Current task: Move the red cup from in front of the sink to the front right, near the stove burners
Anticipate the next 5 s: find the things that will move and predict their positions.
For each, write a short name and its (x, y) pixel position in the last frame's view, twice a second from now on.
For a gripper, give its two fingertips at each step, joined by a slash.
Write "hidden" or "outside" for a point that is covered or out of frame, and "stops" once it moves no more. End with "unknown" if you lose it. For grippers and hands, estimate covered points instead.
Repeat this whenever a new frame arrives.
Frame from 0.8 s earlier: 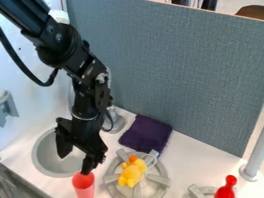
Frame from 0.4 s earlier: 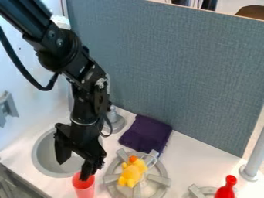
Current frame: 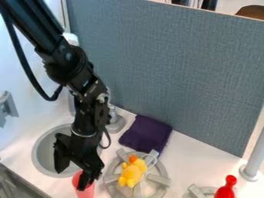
red plastic cup: (84, 187) (84, 187) (84, 187) (85, 187) (81, 187) (107, 178) (152, 195) hidden hidden hidden hidden
black robot gripper: (59, 172)/(80, 190) (66, 179)/(88, 195) (75, 184)/(98, 196) (84, 188)/(104, 196) (83, 191)/(88, 196) (109, 185)/(113, 192) outside outside outside outside outside

